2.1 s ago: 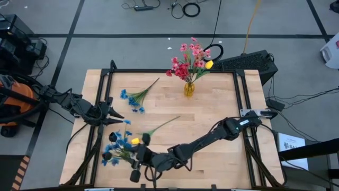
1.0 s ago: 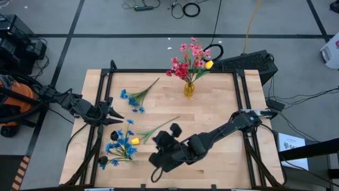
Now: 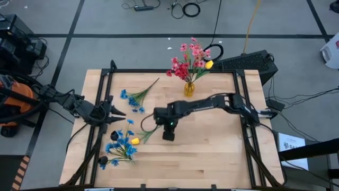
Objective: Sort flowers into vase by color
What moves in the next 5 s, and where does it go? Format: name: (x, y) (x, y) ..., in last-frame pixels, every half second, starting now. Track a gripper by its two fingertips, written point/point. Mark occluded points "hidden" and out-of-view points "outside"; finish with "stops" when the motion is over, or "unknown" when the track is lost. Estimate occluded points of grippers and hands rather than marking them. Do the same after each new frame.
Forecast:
yellow tulip: (150, 132) (150, 132) (150, 132) (150, 132) (159, 129) (169, 122) (182, 109) (190, 94) (194, 76) (197, 63) (194, 65)
robot's left gripper: (126, 116)/(126, 119) (129, 110)/(130, 113) (129, 106)/(131, 109) (129, 106)/(131, 109) (129, 104)/(131, 106) (129, 103)/(130, 105) (129, 103)/(130, 105) (132, 101)/(134, 104) stops
robot's right gripper: (166, 132)/(166, 132) (176, 122)/(176, 122) (157, 125)/(157, 124) (155, 133)/(154, 129) (160, 130)/(159, 128) (177, 124)/(177, 124) (188, 123)/(188, 123) (197, 97)/(197, 97) (202, 72)/(202, 72) (193, 68)/(193, 68) (193, 68)/(193, 68)

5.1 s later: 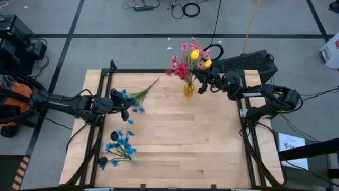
yellow tulip: (193, 65) (189, 72) (189, 76) stops
blue flower bunch: (137, 98) (137, 98) (137, 98) (137, 98) (137, 98) (137, 98) (137, 98) (137, 98) (137, 99) (140, 103) (159, 109)
robot's left gripper: (134, 99)/(135, 102) (134, 99)/(135, 102) (134, 99)/(135, 102) (134, 99)/(135, 102) (135, 97)/(136, 99) (143, 83)/(145, 84) (151, 80)/(155, 83) (146, 85)/(152, 88) (143, 90)/(147, 93) (147, 103)/(147, 104) (164, 116)/(164, 117)
robot's right gripper: (192, 70)/(192, 70) (189, 76)/(189, 76) (189, 81)/(189, 81) (191, 83)/(191, 82) (197, 79)/(198, 76) (202, 81)/(203, 78) (200, 91)/(200, 88) (200, 92)/(200, 89) (200, 92)/(200, 89) (200, 93)/(200, 90) (199, 97)/(199, 94)

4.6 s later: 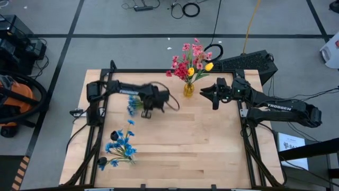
blue flower bunch: (141, 103) (162, 110) (165, 111) (165, 111) (165, 111) (165, 111) (165, 112) (166, 117) (176, 137) (181, 140) (172, 139)
robot's left gripper: (148, 105)/(148, 106) (167, 117)/(166, 118) (169, 113)/(167, 117) (157, 108)/(157, 113) (144, 104)/(145, 109) (133, 100)/(134, 105) (131, 101)/(132, 106) (132, 102)/(133, 107) (137, 110)/(136, 115) (135, 115)/(134, 120) (131, 113)/(130, 117)
robot's right gripper: (199, 93)/(200, 90) (199, 97)/(199, 95) (196, 105)/(197, 103) (183, 115)/(183, 115) (173, 118)/(174, 117) (167, 122)/(171, 117) (170, 124)/(174, 120) (177, 129)/(177, 129) (184, 145)/(184, 145) (187, 152)/(187, 152) (181, 150)/(181, 149)

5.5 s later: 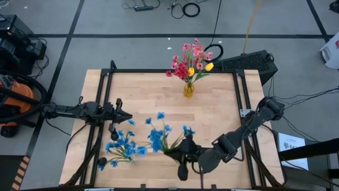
blue flower bunch: (163, 139) (148, 155) (128, 161) (118, 154) (118, 153) (119, 152) (122, 152) (123, 152) stops
robot's right gripper: (166, 152)/(166, 151) (145, 159)/(145, 159) (123, 164)/(123, 163) (118, 155)/(118, 155) (119, 157)/(119, 157) (122, 158)/(123, 157) (123, 160)/(124, 155) (133, 160)/(134, 152) (150, 157)/(151, 150) (175, 144)/(175, 139) (190, 126)/(190, 124)

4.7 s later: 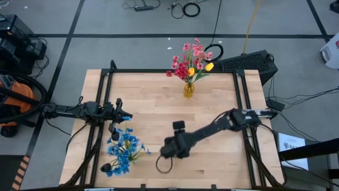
robot's right gripper: (180, 137)/(179, 134) (188, 118)/(189, 116) (202, 120)/(202, 120) (206, 114)/(206, 114) (210, 117)/(210, 117) (212, 112)/(212, 112) (212, 114)/(212, 114) (210, 117)/(210, 117) (210, 117)/(210, 117) (211, 116)/(211, 116) (213, 115)/(213, 115)

